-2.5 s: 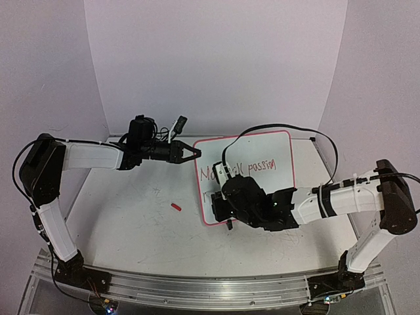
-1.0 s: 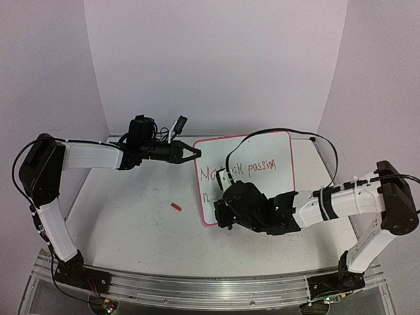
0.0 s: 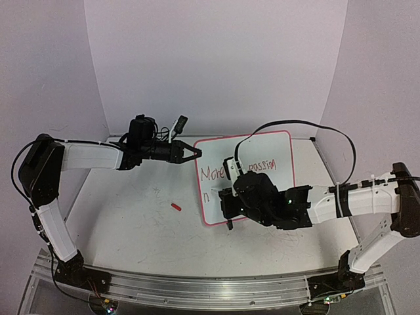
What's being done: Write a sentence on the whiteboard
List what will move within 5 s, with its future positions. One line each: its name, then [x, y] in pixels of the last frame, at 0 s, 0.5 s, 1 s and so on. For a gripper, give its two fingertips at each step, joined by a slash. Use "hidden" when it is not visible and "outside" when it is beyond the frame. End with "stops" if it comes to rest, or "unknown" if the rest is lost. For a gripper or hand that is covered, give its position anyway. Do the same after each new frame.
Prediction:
white marker pen: [222, 193] [222, 194] [220, 196] [219, 198] [219, 200] [221, 201] [221, 196] [220, 197] [223, 197] stops
robot's right gripper: [221, 193]/[222, 193] [220, 195]/[222, 194] [219, 197]/[221, 196] [217, 198]/[219, 197] [217, 199]/[219, 198] [220, 202]/[222, 201] [220, 196]/[222, 195] [217, 198]/[219, 197] [222, 197]/[224, 197] stops

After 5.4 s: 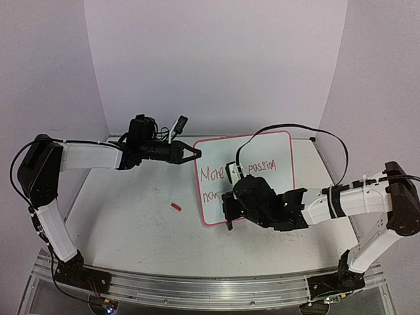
white marker pen: [226, 196] [227, 197] [228, 196] [230, 192] [233, 193] [237, 196] [238, 197] [236, 198] [241, 191] [250, 182] [257, 177]
robot's left gripper: [200, 155]/[201, 155] [200, 155]/[201, 155] [200, 155]/[201, 155] [200, 155]/[201, 155] [200, 155]/[201, 155] [200, 155]/[201, 155] [200, 155]/[201, 155] [200, 155]/[201, 155] [200, 155]/[201, 155] [200, 156]/[201, 156] [178, 142]/[189, 139]
robot's right gripper: [224, 196]/[226, 196] [227, 199]/[228, 199] [227, 197]/[229, 197] [227, 192]/[229, 192] [232, 192]/[234, 191] [236, 197]/[237, 197] [237, 198]/[239, 197] [235, 200]/[237, 199] [230, 198]/[231, 197] [235, 185]/[237, 185] [255, 172]/[257, 172]

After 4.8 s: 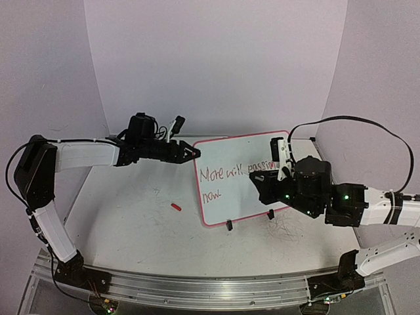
white marker pen: [255, 176] [259, 181] [263, 185] [264, 189] [263, 190] [261, 192] [260, 193] [258, 194] [255, 193] [236, 191] [211, 205]
red marker cap: [176, 207] [176, 207] [176, 207] [176, 207] hidden hidden [180, 206] [181, 206] [177, 204] [171, 204] [181, 215]
robot's left gripper: [191, 154]/[199, 154] [144, 163]/[156, 156] [159, 197]/[168, 196] [177, 200]/[183, 199] [171, 210]/[180, 209] [172, 199]/[184, 200] [176, 205]/[185, 208] [175, 207]/[182, 209] [172, 209]/[174, 209] [168, 198]/[169, 199] [176, 216]/[177, 218]
robot's right gripper: [251, 175]/[253, 175] [254, 180]/[256, 180] [260, 184]/[261, 183] [261, 189]/[262, 188] [257, 193]/[258, 193] [256, 193]/[258, 192] [256, 193]/[257, 192] [254, 194]/[256, 194] [254, 194]/[255, 193] [224, 187]/[225, 187] [208, 206]/[208, 205]

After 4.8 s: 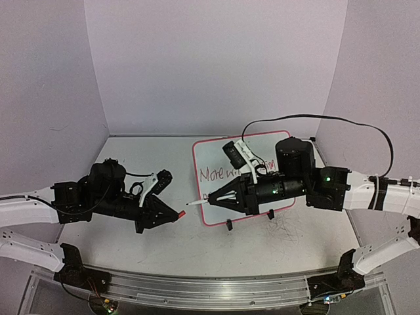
white marker pen: [211, 199] [209, 215] [209, 211] [208, 210] [206, 210] [207, 211] [208, 211] [207, 213] [205, 216] stops
red marker cap: [180, 215] [181, 217] [182, 218] [182, 220] [183, 220] [183, 221] [183, 221] [183, 222] [184, 224] [186, 226] [189, 226]
robot's left gripper: [176, 215]/[177, 217] [176, 217]/[177, 219] [177, 219]/[177, 221] [178, 220]/[178, 222] [178, 221]/[178, 223] [178, 221]/[178, 223] [178, 221]/[178, 223] [178, 222]/[179, 224] [179, 224]/[179, 226] [184, 227]/[184, 229] [186, 226]/[186, 228]
robot's right gripper: [210, 199]/[211, 198] [208, 216]/[209, 215] [208, 211]/[209, 210] [208, 211]/[208, 210] [205, 210]/[206, 209] [206, 211]/[206, 210] [208, 211]/[208, 210] [206, 213]/[207, 212] [204, 217]/[205, 216] [202, 223]/[202, 222] [202, 223]/[202, 222]

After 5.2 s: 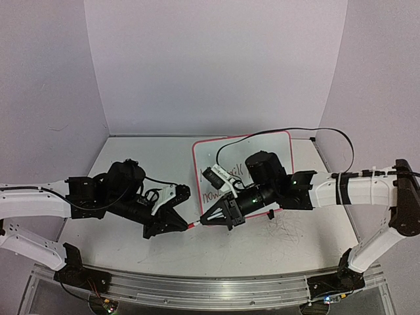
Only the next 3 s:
white marker pen: [206, 219] [206, 217] [206, 216] [204, 226] [208, 240] [211, 234] [211, 234]
red marker cap: [190, 226] [189, 224] [189, 221] [190, 227] [192, 236] [196, 230] [196, 230]
robot's left gripper: [186, 225]/[186, 227] [186, 224]/[186, 226] [185, 220]/[186, 223] [147, 162]/[164, 174] [144, 167]/[162, 173] [134, 138]/[157, 140] [122, 116]/[149, 113]
robot's right gripper: [202, 222]/[202, 221] [201, 221]/[201, 220] [200, 218]/[201, 218] [198, 230]/[199, 229] [205, 234]/[216, 227] [271, 139]/[297, 139] [306, 116]/[334, 122]

